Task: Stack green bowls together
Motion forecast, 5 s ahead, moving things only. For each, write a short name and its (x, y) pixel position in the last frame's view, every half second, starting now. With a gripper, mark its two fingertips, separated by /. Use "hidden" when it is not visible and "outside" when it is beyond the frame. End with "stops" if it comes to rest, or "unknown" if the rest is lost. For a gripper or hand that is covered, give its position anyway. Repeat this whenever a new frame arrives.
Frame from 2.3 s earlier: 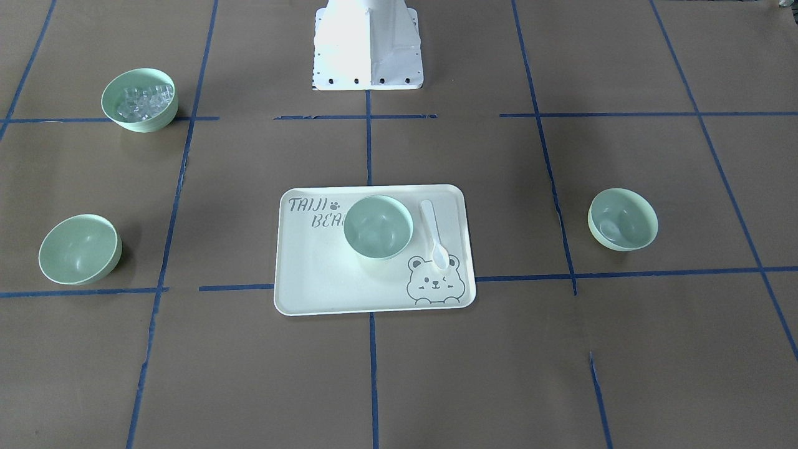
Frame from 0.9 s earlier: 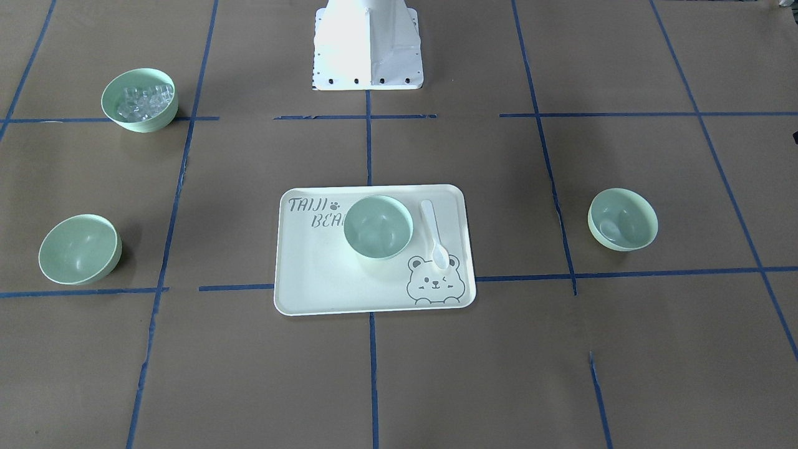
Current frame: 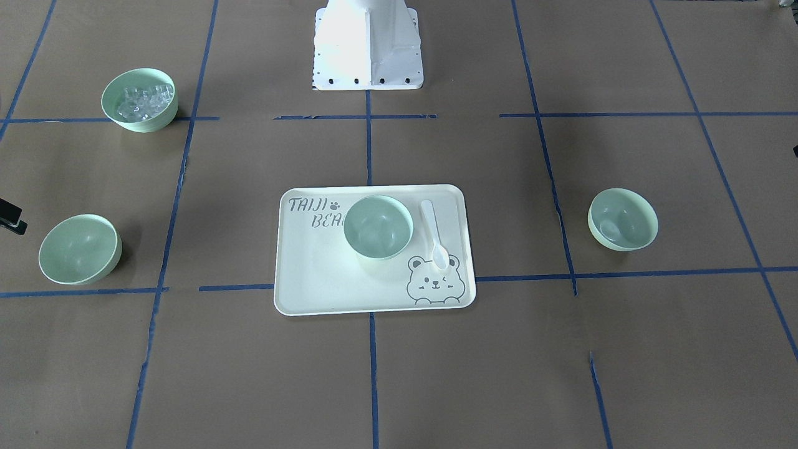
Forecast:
green bowl: (80, 249) (80, 249) (80, 249) (80, 249) (137, 243) (236, 231) (318, 221) (358, 212) (376, 210) (378, 214) (381, 218)
robot's right gripper: (25, 231)/outside (49, 242)/(2, 243) (59, 252)/(16, 253) (70, 254)/(35, 256) (77, 249)/(74, 250) (157, 240)/(155, 240) (313, 221)/(311, 220) (347, 208)/(345, 208) (350, 208)/(348, 208) (351, 210)/(349, 210) (356, 216)/(354, 215)

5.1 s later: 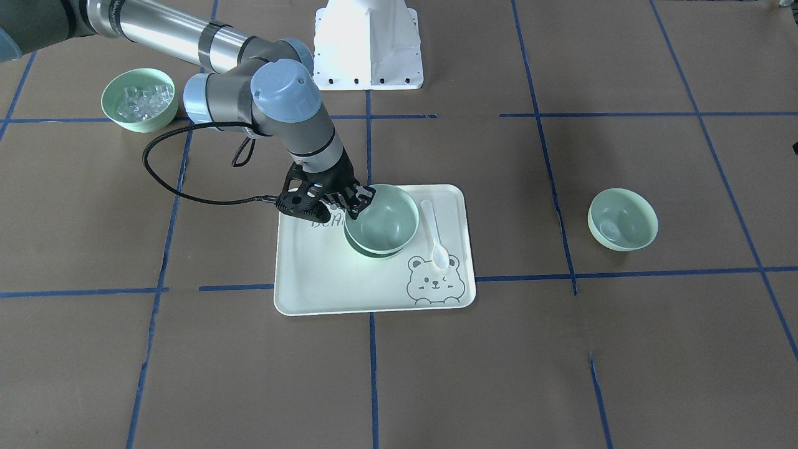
green bowl: (622, 220) (622, 220) (622, 220) (622, 220) (622, 220) (612, 219) (543, 216) (474, 212) (409, 202) (397, 206) (384, 211)
robot's left gripper: outside/(797, 152) outside/(796, 152) (792, 179)/(748, 166) (707, 207)/(666, 201) (674, 223)/(634, 220) (650, 228)/(630, 227) (611, 225)/(609, 224) (511, 218)/(509, 218) (431, 203)/(428, 202) (413, 209)/(410, 209) (414, 214)/(411, 214)
robot's right gripper: (356, 216)/(354, 215) (362, 217)/(349, 214) (359, 219)/(318, 208) (260, 228)/(219, 218) (243, 230)/(202, 221) (243, 230)/(201, 221) (231, 229)/(190, 221) (183, 233)/(140, 228) (174, 234)/(131, 230) stops

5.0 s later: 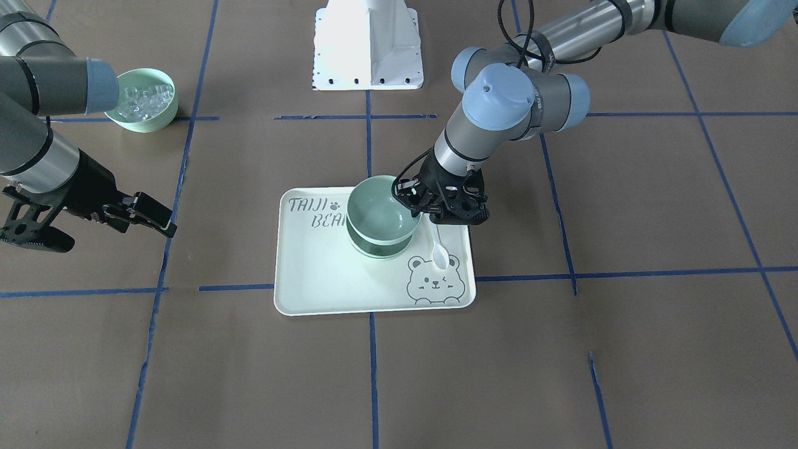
robot's left gripper: (414, 214)/(411, 214) (413, 220)/(410, 219) (411, 220)/(408, 219) (419, 220)/(393, 217) (485, 218)/(439, 208) (661, 217)/(609, 202) outside/(793, 179) outside outside outside outside
robot's right gripper: (174, 233)/(130, 229) (174, 232)/(130, 228) (174, 233)/(130, 228) (173, 234)/(130, 229) (136, 241)/(90, 240) outside outside outside outside outside outside

